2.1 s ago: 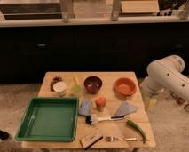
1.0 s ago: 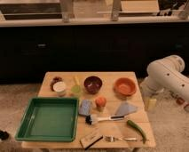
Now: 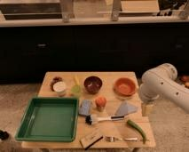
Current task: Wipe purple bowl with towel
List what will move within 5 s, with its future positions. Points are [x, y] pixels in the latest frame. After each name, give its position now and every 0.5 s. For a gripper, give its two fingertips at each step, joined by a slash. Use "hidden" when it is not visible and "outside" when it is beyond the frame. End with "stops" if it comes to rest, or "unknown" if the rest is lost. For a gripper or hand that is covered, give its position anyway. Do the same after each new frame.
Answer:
robot's right gripper: [144, 116]/[137, 94] [142, 118]/[134, 97] [139, 120]/[131, 99] [137, 122]/[128, 102] [134, 123]/[126, 103] [133, 123]/[125, 104] [131, 124]/[124, 104] [132, 122]/[122, 104] [134, 119]/[120, 103] stops

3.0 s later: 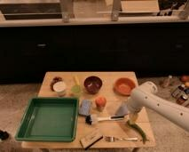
blue-gray towel: [126, 109] [126, 109] [125, 108] [125, 108] [125, 108] [124, 107] [124, 107] [123, 107] [123, 106] [123, 106] [122, 105]
robot's right gripper: [131, 124]/[124, 104] [132, 122]/[122, 104] [134, 119]/[120, 103] [134, 118]/[120, 103] [135, 118]/[121, 104] [133, 117]/[122, 107] [133, 117]/[122, 107] [129, 114]/[126, 110] [129, 113]/[128, 112] [129, 109]/[128, 108] [127, 105]/[126, 104]

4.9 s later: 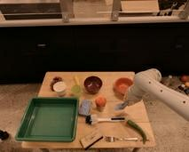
blue-gray towel: [122, 106] [120, 103] [117, 101] [114, 98] [112, 96] [109, 93] [106, 91] [103, 88] [101, 86] [98, 83] [95, 81]
robot's right gripper: [128, 106]/[127, 105] [125, 102]/[124, 101] [121, 97]/[120, 96] [114, 93]/[113, 92] [110, 90]/[109, 89] [106, 87]/[105, 86] [104, 85]/[103, 84] [102, 83]/[101, 82] [101, 82]/[100, 81] stops

